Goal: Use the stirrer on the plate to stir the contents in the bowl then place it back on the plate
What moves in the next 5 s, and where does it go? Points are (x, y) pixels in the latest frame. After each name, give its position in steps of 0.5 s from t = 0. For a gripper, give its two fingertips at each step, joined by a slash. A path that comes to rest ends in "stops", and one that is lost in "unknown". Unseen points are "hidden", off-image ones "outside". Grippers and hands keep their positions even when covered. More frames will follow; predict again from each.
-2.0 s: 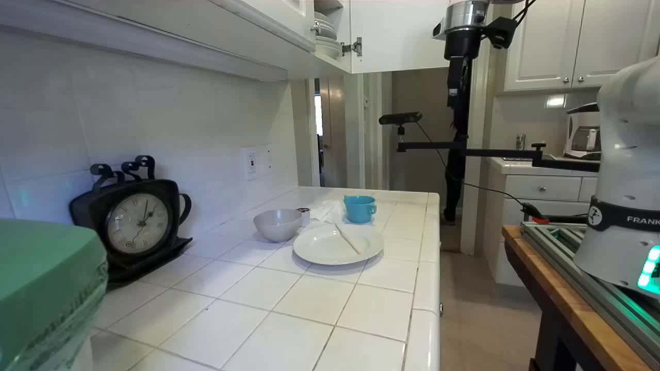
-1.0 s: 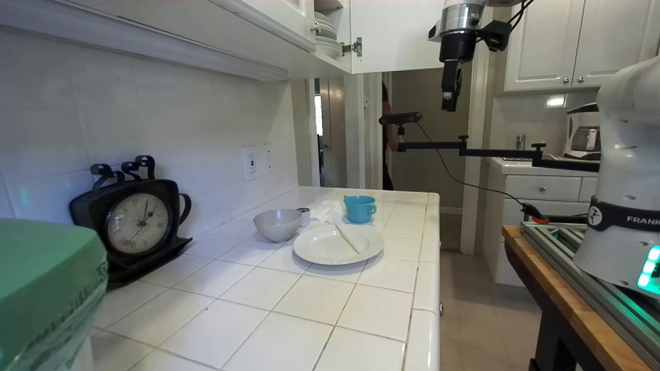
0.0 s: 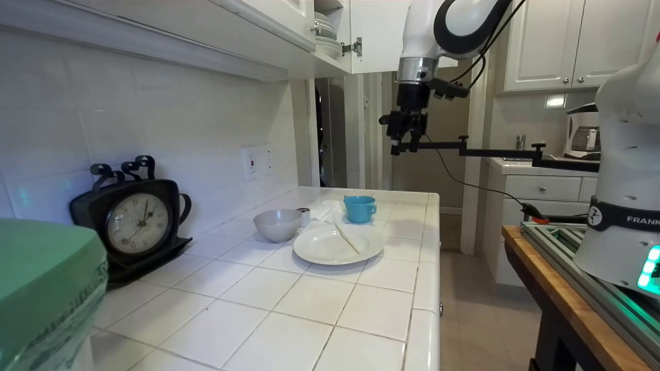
gripper: (412, 152)/(396, 155) (401, 165)/(381, 168) (401, 170)/(381, 172) (388, 187)/(366, 191) (370, 197)/(346, 201) (357, 206)/(332, 210) (351, 208)/(327, 213) (347, 212)/(326, 216) (344, 216)/(326, 219) (342, 220)/(328, 222) (335, 223)/(334, 223)

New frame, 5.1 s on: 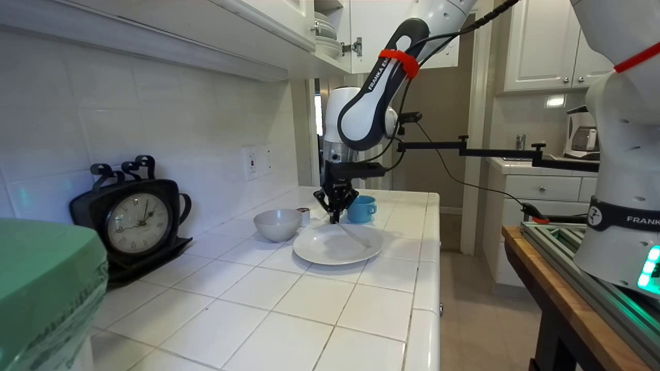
thin wooden stirrer: (351, 235) (347, 230) (331, 211) (317, 204) (308, 194) (304, 189) (295, 187) (291, 190) (286, 194) (279, 196) (272, 198)
gripper: (335, 223)/(334, 223) (332, 218)/(331, 218) (317, 199)/(316, 199) (307, 184)/(305, 184) (299, 168)/(297, 168) (296, 160)/(294, 160) (293, 158)/(291, 157) (288, 159)/(287, 158) (283, 165)/(282, 165) (277, 164)/(276, 163) (266, 166)/(264, 166)

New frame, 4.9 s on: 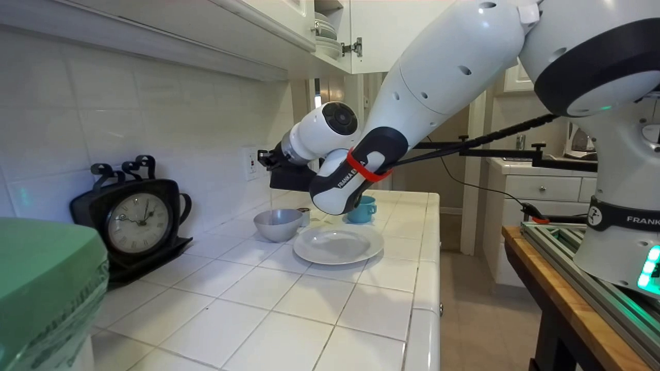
gripper: (269, 166)/(267, 166) (266, 167)/(264, 167) (281, 169)/(280, 169) (281, 164)/(279, 164) (271, 170)/(269, 170) (264, 176)/(262, 176) (274, 174)/(272, 174) (282, 168)/(280, 168) (280, 169)/(278, 169) (271, 170)/(269, 170) (258, 177)/(256, 176)

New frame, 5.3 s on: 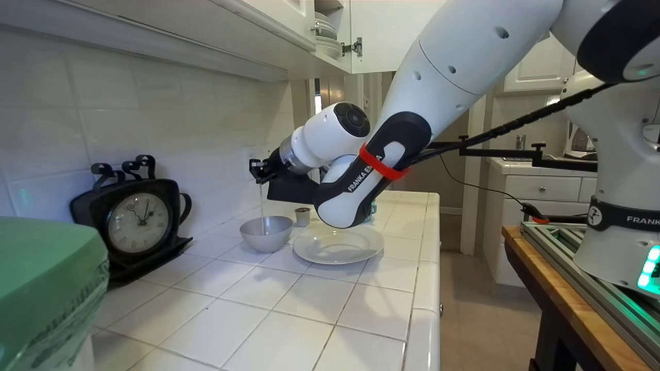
thin wooden stirrer: (262, 208) (271, 203) (277, 199) (273, 202) (266, 204) (261, 206) (265, 205) (272, 202) (275, 200) (273, 201) (269, 201)
gripper: (258, 179)/(256, 179) (270, 170)/(268, 170) (275, 168)/(273, 168) (269, 171)/(267, 170) (261, 172)/(259, 171) (256, 173)/(254, 173) (258, 177)/(256, 177) (269, 171)/(267, 170) (272, 168)/(271, 168) (267, 170)/(265, 170) (263, 173)/(261, 173)

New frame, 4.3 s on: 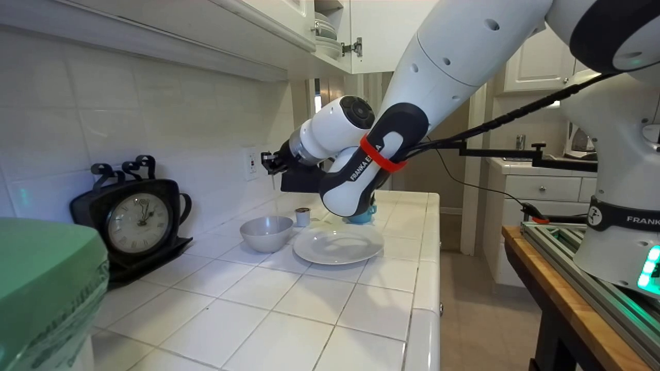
thin wooden stirrer: (274, 201) (270, 201) (267, 201) (273, 197) (281, 194) (287, 194) (300, 206) (316, 213) (321, 221) (326, 230) (329, 234)
gripper: (270, 169)/(268, 169) (264, 173)/(262, 173) (262, 170)/(260, 170) (269, 168)/(267, 168) (282, 156)/(280, 156) (286, 163)/(284, 162) (297, 180)/(295, 180) (308, 190)/(306, 190) (311, 201)/(309, 201) (314, 212)/(312, 212) (316, 219)/(315, 220)

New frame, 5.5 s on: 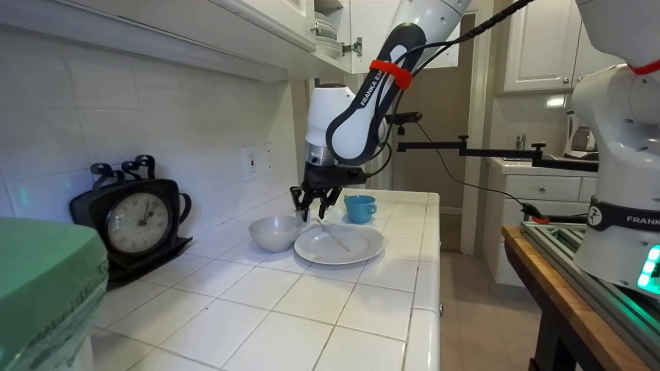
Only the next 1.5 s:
gripper: (320, 217)/(305, 219) (329, 201)/(300, 206) (336, 190)/(308, 195) (354, 182)/(329, 186)

